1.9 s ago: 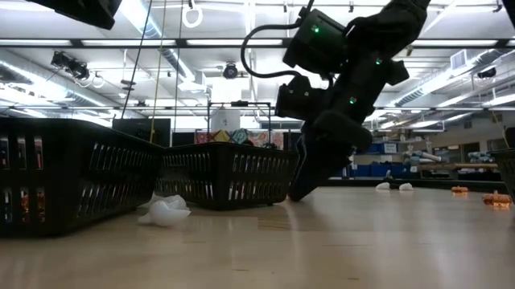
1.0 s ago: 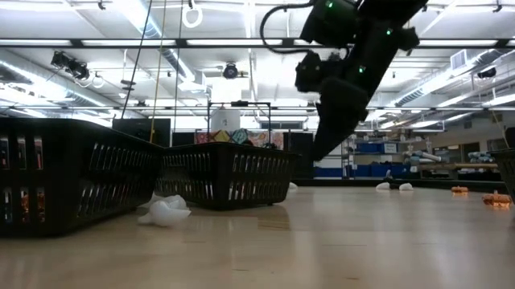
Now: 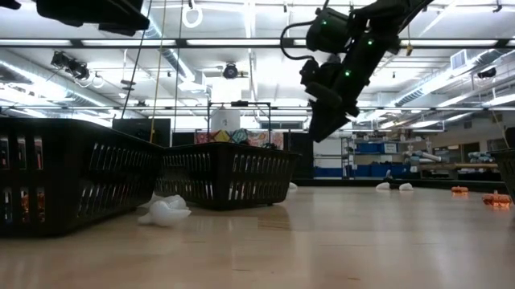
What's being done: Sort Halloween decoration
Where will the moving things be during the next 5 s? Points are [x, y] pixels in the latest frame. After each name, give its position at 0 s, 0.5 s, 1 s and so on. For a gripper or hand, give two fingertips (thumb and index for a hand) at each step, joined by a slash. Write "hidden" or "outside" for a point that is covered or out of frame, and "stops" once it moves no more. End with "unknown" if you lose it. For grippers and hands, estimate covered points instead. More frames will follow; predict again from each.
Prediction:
robot's left gripper: [148, 25]/[128, 20] [162, 54]/[152, 57] [174, 62]/[166, 65] [180, 59]/[176, 62] stops
robot's right gripper: [307, 140]/[316, 141] [292, 149]/[301, 150] [272, 171]/[281, 170] [274, 183]/[283, 181] [273, 183]/[280, 182] [272, 182]/[275, 183] [269, 176]/[269, 176] [255, 174]/[258, 175] [262, 188]/[266, 186] [267, 189]/[268, 188] [269, 188]/[269, 187]

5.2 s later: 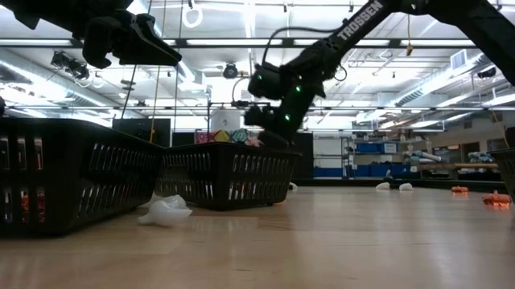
orange pumpkin decoration: [459, 190] [459, 190] [459, 190] [459, 190] [459, 190] [459, 190] [459, 190] [459, 190] [459, 190] [459, 190] [449, 190]
hand on the left: outside outside outside outside outside outside [212, 114]/[218, 117] [289, 112]/[295, 114] [383, 106]/[390, 108] outside outside
robot's left gripper: [181, 58]/[177, 62] [182, 57]/[178, 60] [181, 57]/[177, 60] [182, 56]/[178, 60] [182, 57]/[177, 60] [183, 53]/[179, 56] [181, 58]/[178, 58] [178, 65]/[175, 63] [176, 60]/[171, 58] [173, 65]/[168, 65] [173, 65]/[168, 65]
robot's right gripper: [258, 176]/[259, 175] [251, 172]/[257, 173] [279, 182]/[285, 182] [281, 194]/[285, 193] [297, 184]/[297, 184] [336, 112]/[336, 113] [463, 55]/[463, 55] outside [480, 126]/[484, 125] [462, 167]/[472, 165] [451, 187]/[465, 183]

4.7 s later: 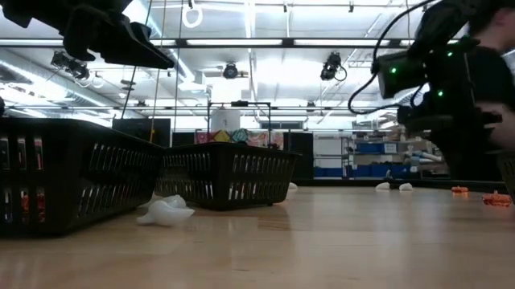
orange pumpkin decoration: [459, 190] [442, 190] [425, 189] [411, 189] [409, 189] [408, 189] [404, 186] [376, 165] [299, 122] [187, 103] [109, 112]
robot's left gripper: [173, 65]/[168, 65] [173, 65]/[168, 65] [172, 67]/[166, 68] [172, 67]/[166, 68] [172, 67]/[166, 68] [172, 67]/[166, 68] [172, 68]/[166, 69] [172, 68]/[166, 69] [172, 67]/[166, 68] [160, 19]/[149, 13] [129, 25]/[111, 10]
robot's right gripper: [459, 176]/[473, 172] [458, 194]/[472, 190] [463, 197]/[467, 196] [445, 191]/[449, 190] [413, 192]/[424, 189] [401, 192]/[412, 191] [403, 193]/[409, 193] [372, 168]/[378, 169] [299, 113]/[304, 121] [159, 67]/[170, 83] [88, 91]/[112, 119]

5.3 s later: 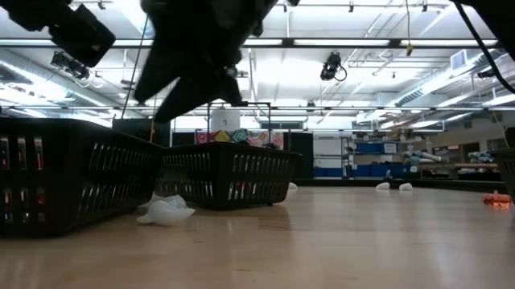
white ghost decoration: [165, 214] [165, 214] [165, 214] [165, 214] hidden hidden [105, 213] [113, 214] [116, 215] [112, 219] hidden
robot's left gripper: [99, 42]/[76, 23] [57, 30]/[17, 7] [90, 34]/[62, 21] [99, 35]/[75, 24] [99, 33]/[75, 22] [99, 33]/[75, 21] [99, 33]/[75, 21] [99, 33]/[75, 21] [99, 33]/[75, 21] [99, 30]/[75, 17] [100, 28]/[76, 16]
robot's right gripper: [141, 93]/[160, 114] [185, 44]/[200, 62] [169, 89]/[197, 105] [180, 145]/[209, 155] [102, 224]/[154, 212] [105, 223]/[148, 212] [128, 220]/[138, 217] [135, 216]/[135, 216] [101, 138]/[120, 143] [63, 216]/[125, 210] [88, 232]/[118, 225]

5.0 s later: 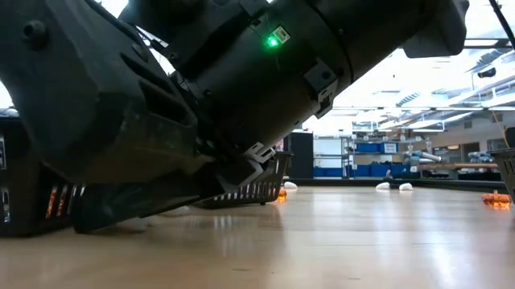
robot's left gripper: [100, 28]/[76, 16] [100, 28]/[76, 16] [100, 28]/[76, 16] [100, 28]/[76, 16] [100, 28]/[76, 16] [100, 29]/[76, 16] [98, 38]/[73, 28] [108, 39]/[89, 32] stops
robot's right gripper: [88, 232]/[118, 225] [110, 204]/[129, 202] [186, 115]/[196, 115] [200, 162]/[213, 159] [223, 111]/[242, 111] [266, 115]/[275, 110] [265, 165]/[271, 165] [277, 166]/[284, 166] [286, 181]/[292, 181] [283, 186]/[289, 186] [286, 186]/[288, 186]

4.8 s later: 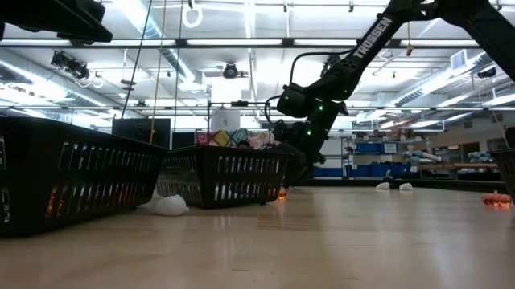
robot's right gripper: [285, 186]/[289, 186] [287, 185]/[287, 185] [272, 159]/[273, 159] [274, 179]/[282, 179] [276, 184]/[284, 183] [286, 188]/[291, 188] [287, 185]/[287, 185] [279, 162]/[279, 162] [331, 128]/[332, 128] [252, 35]/[254, 37] [209, 52]/[210, 53]

